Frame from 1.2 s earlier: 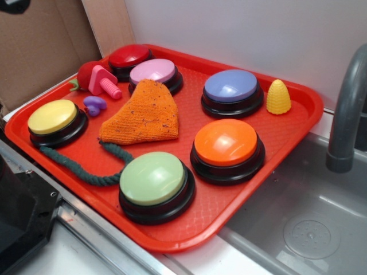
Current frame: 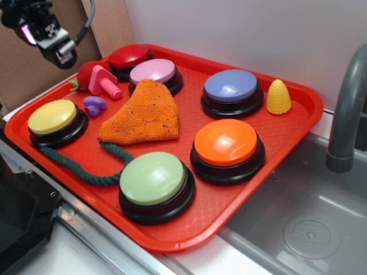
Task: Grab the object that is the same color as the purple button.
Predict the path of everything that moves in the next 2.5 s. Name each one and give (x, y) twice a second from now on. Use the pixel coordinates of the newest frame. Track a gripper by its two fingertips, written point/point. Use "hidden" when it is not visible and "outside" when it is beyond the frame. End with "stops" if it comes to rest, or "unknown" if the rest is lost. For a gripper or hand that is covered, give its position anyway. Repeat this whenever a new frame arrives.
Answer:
robot's right gripper: (34, 36)/(61, 52) (63, 68)/(88, 84) (74, 86)/(98, 102) (78, 92)/(100, 107) (83, 94)/(99, 104) (89, 62)/(107, 69)

